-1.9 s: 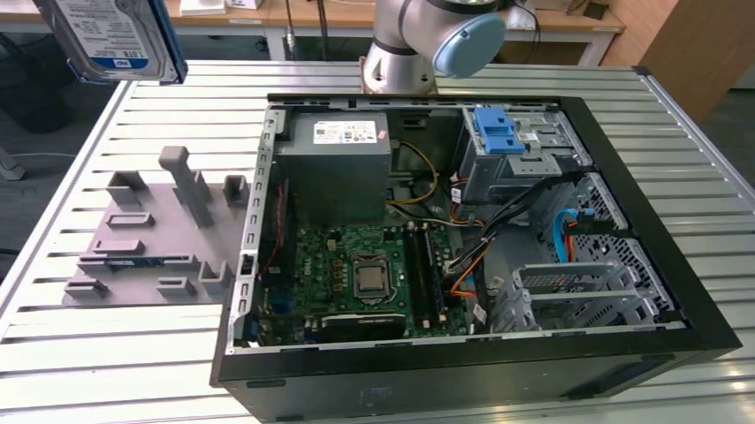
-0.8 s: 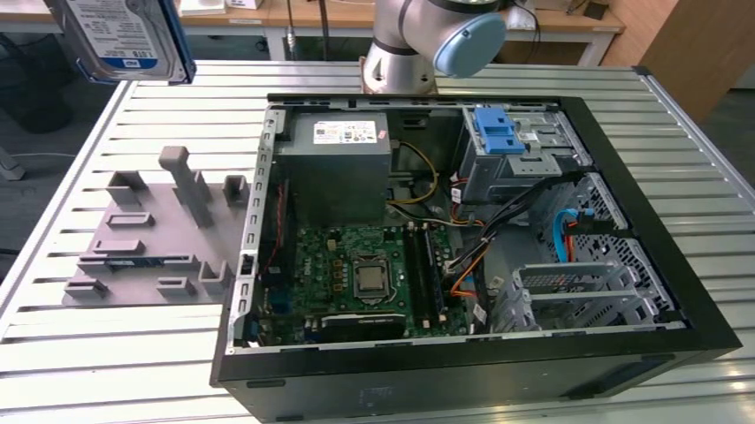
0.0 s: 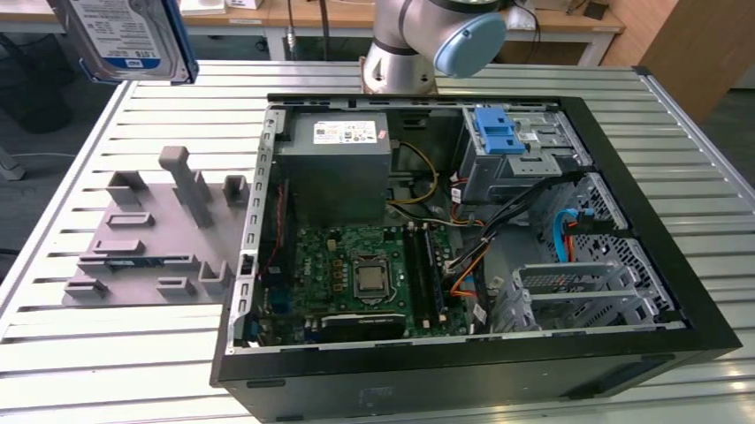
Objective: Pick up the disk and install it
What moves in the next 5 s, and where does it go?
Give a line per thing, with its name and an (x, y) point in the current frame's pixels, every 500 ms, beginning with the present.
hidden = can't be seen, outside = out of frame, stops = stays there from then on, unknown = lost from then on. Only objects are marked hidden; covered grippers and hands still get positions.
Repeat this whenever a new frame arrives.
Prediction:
hard disk in blue caddy: (121, 26) (122, 26) (124, 26) (125, 26) (125, 26) (126, 26) (127, 26) (129, 26) (134, 26) stops

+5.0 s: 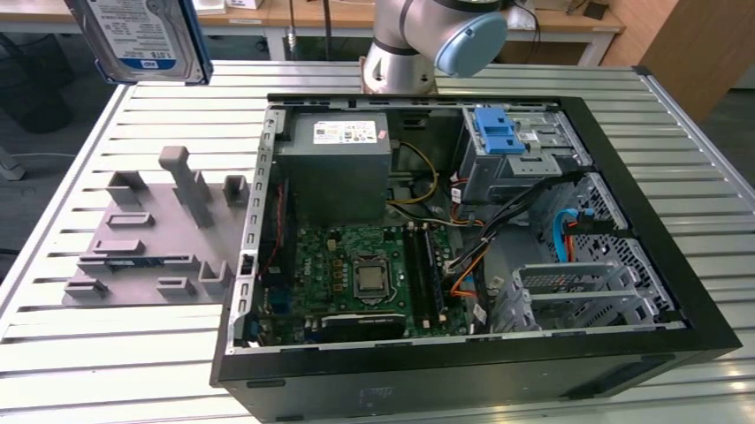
hard disk in blue caddy: (137, 26) (138, 26) (140, 26) (140, 26) (142, 26) (143, 26) (145, 26) (146, 26) (149, 26) stops

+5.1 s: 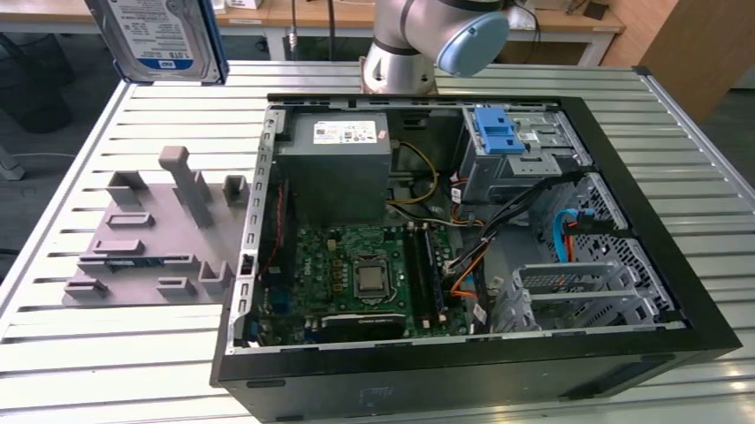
hard disk in blue caddy: (155, 26) (156, 26) (158, 26) (161, 26) (163, 26) (164, 26) (165, 26) (167, 26) (168, 26) (168, 29) (175, 31)

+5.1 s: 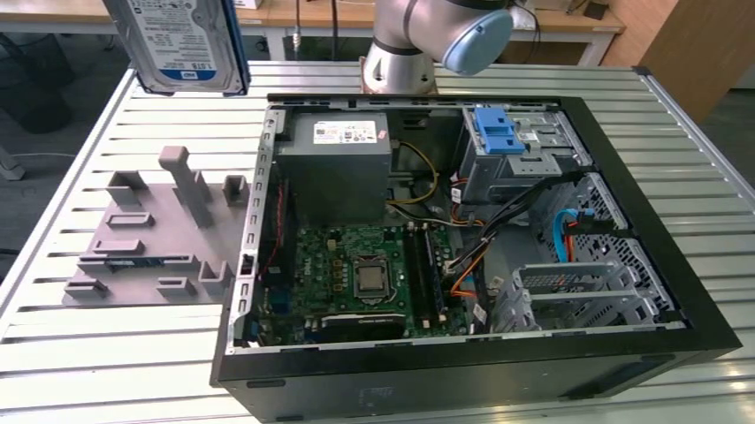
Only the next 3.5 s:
hard disk in blue caddy: (178, 31) (190, 31) (193, 31) (195, 31) (198, 31) (201, 31) stops

